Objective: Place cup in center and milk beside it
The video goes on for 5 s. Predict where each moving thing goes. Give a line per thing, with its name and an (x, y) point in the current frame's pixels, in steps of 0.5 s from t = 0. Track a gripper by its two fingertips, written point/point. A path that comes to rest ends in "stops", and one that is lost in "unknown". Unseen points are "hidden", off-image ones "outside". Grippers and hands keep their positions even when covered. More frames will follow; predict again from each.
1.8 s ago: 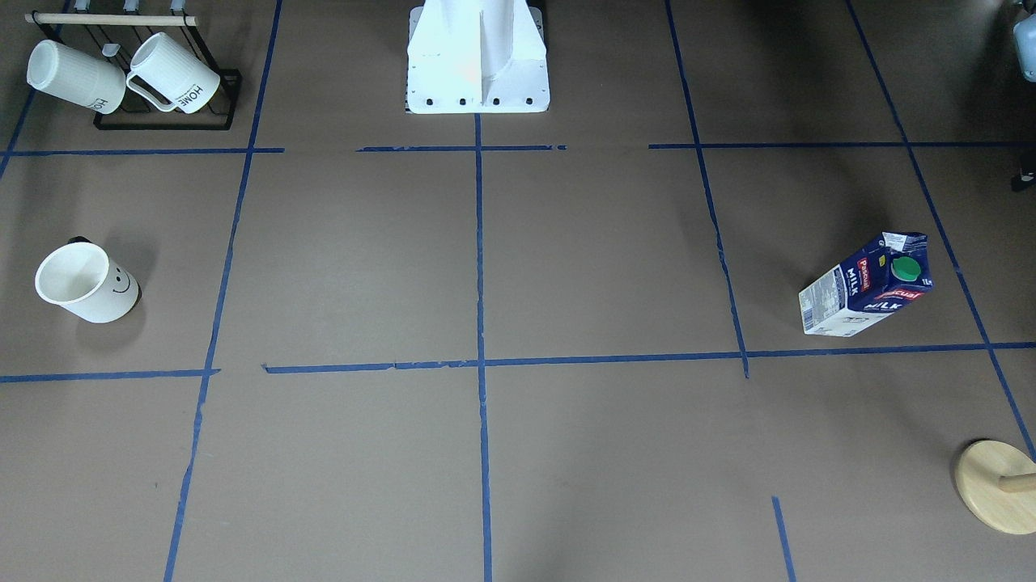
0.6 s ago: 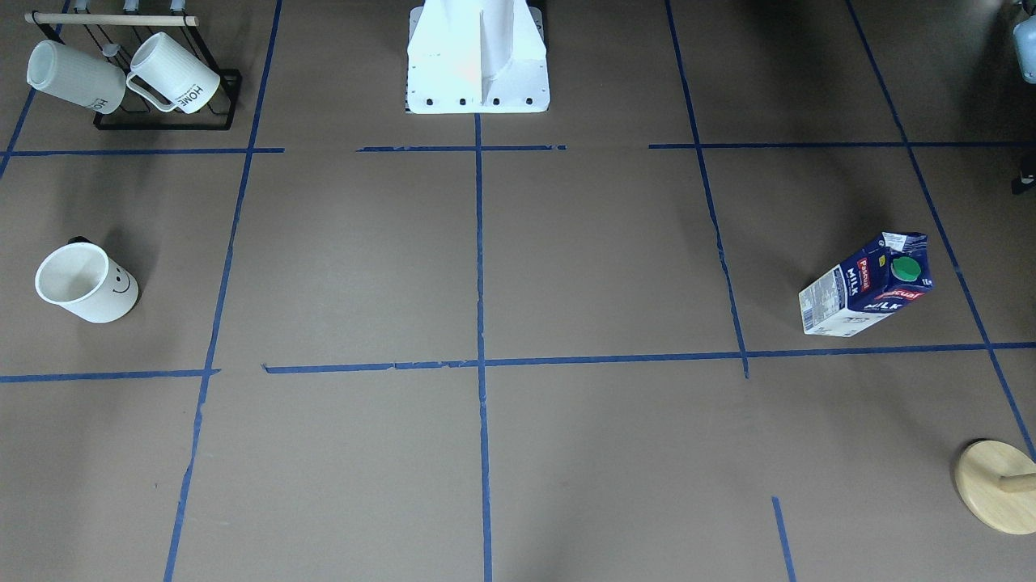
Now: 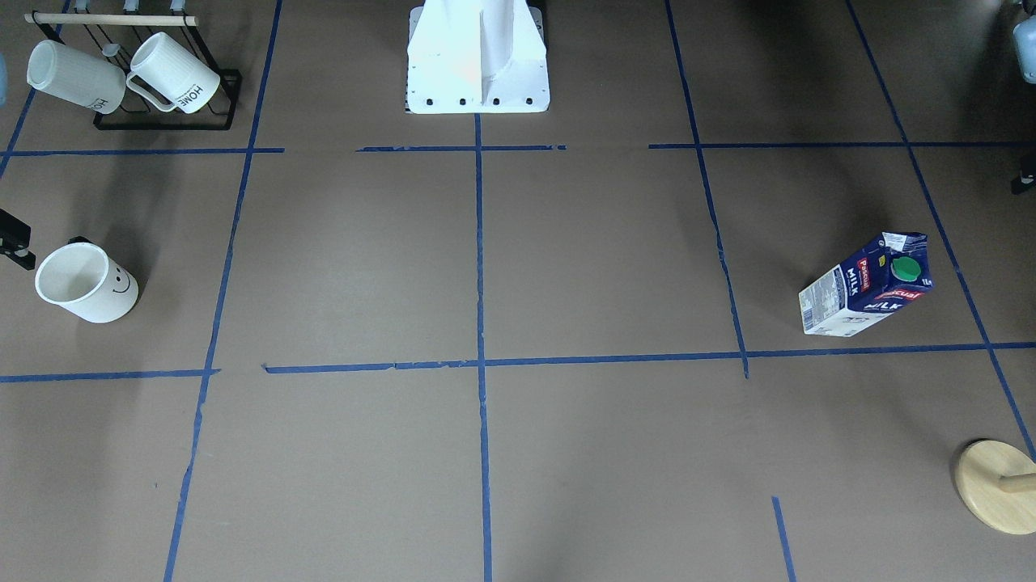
white smiley mug: (87, 281) (87, 281) (87, 281) (87, 281) (87, 282) (87, 284) (124, 287) (204, 291) (284, 296) (356, 296) (427, 296)
robot's right gripper: (33, 267)/outside (52, 273)/outside (64, 279)/outside (73, 282)/(9, 301) (78, 287)/(24, 302) (58, 297)/(55, 298) (64, 300)/(61, 301) (115, 310)/(111, 311) (273, 298)/(269, 299) (408, 290)/(405, 290) (436, 290)/(433, 290)

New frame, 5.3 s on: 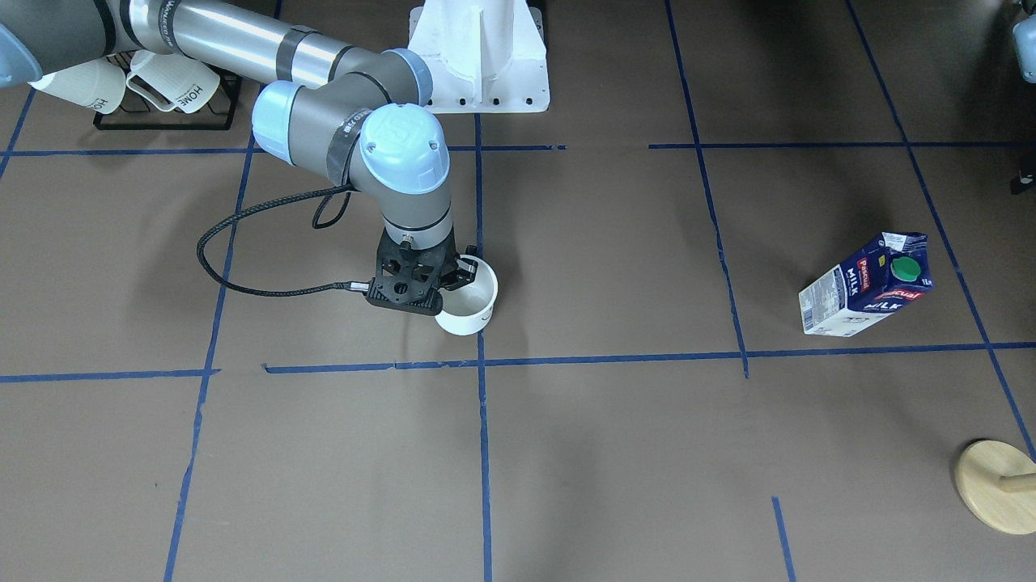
blue and white milk carton: (864, 286) (864, 286) (864, 286) (864, 286) (864, 286) (864, 286) (864, 286) (864, 286) (864, 286) (827, 288) (774, 290)
robot's left gripper: outside/(1008, 190) outside/(1008, 190) outside/(1009, 190) outside/(1010, 195) outside/(1015, 219) outside/(991, 219) (969, 227)/(905, 218) (925, 246)/(863, 240) (919, 267)/(859, 261) (898, 273)/(858, 269) (882, 277)/(851, 273)
robot's right gripper: (429, 291)/(426, 291) (427, 291)/(424, 290) (445, 294)/(407, 288) (353, 301)/(280, 301) (90, 281)/outside outside outside stops

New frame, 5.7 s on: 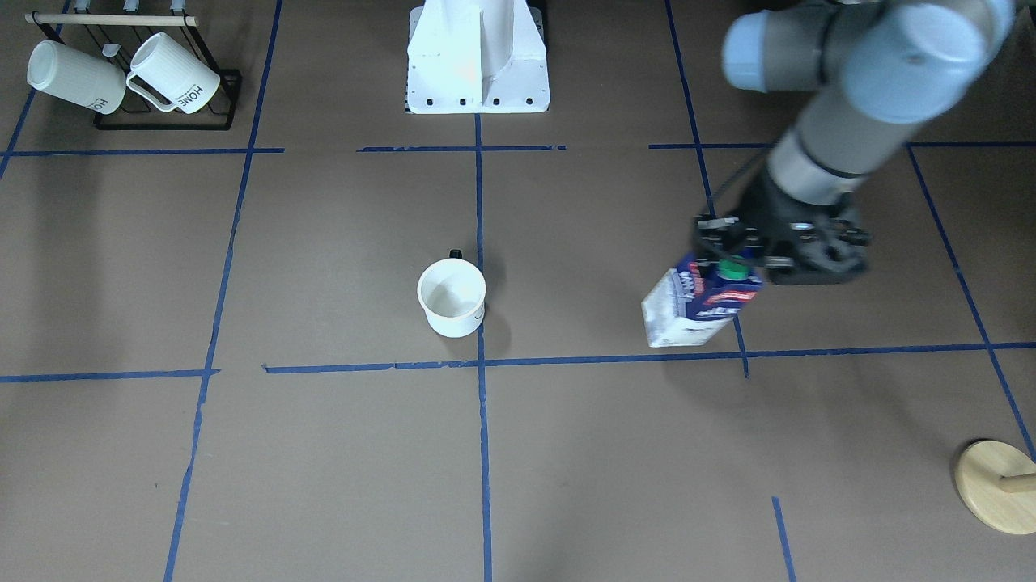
blue and white milk carton: (701, 293) (643, 287) (584, 281) (526, 275) stops
robot's left gripper: (731, 273)/(699, 273) (577, 270)/(544, 272) (545, 261)/(512, 261) (554, 253)/(496, 253) (629, 241)/(558, 240) (868, 254)/(793, 238) outside/(1000, 206) outside outside stops

